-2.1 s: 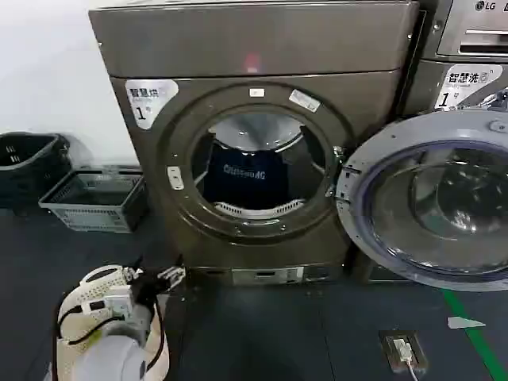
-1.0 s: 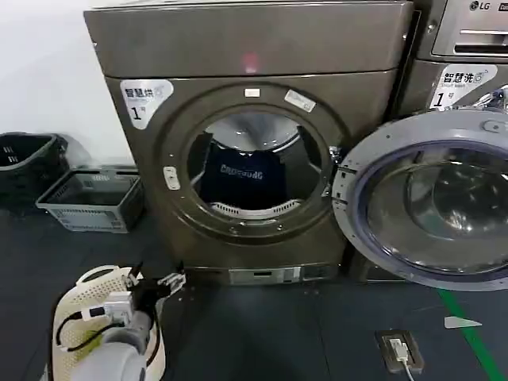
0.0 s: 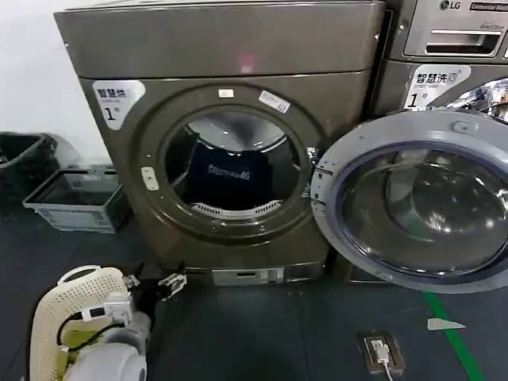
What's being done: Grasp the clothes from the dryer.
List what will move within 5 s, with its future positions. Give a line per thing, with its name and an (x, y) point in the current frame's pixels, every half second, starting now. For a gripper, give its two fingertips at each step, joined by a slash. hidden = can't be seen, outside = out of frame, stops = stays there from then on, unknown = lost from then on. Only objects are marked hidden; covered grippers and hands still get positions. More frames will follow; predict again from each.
navy garment with lettering: (229, 179) (223, 179) (216, 180) (208, 180) (204, 180) (203, 181) (200, 184) (198, 189) (196, 197) (194, 205) (190, 216)

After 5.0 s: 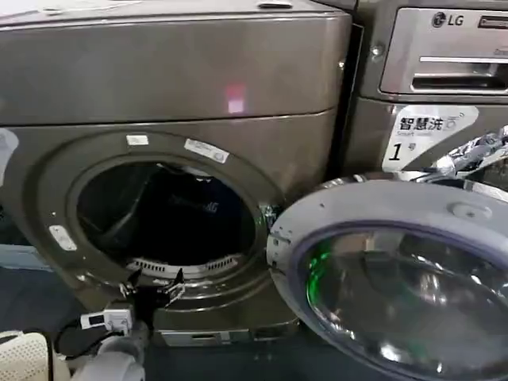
navy garment with lettering: (190, 216) (187, 231) (183, 247) (182, 249) stops
left gripper: (141, 268)/(181, 268) (141, 268)/(180, 268) (140, 267)/(180, 267) (140, 254)/(179, 253) (146, 233)/(181, 233) (156, 216)/(186, 219) (172, 222)/(194, 232) (171, 233)/(185, 250) (167, 236)/(178, 257) (168, 239)/(178, 260) (171, 244)/(181, 264)

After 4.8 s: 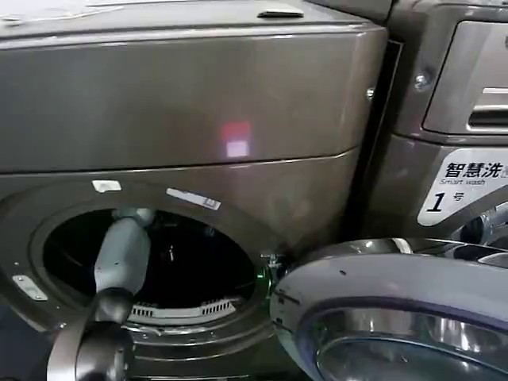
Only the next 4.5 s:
navy garment with lettering: (183, 251) (183, 252) (183, 252) (183, 252) (183, 252) (184, 250) (187, 247) (187, 245) stops
left gripper: (170, 241)/(180, 263) (174, 249)/(181, 265) (179, 261)/(182, 265) (179, 260)/(182, 264) (179, 253)/(182, 257) (183, 243)/(186, 246) (192, 224)/(195, 227) (189, 213)/(192, 216) (182, 205)/(186, 206) (176, 196)/(180, 197)

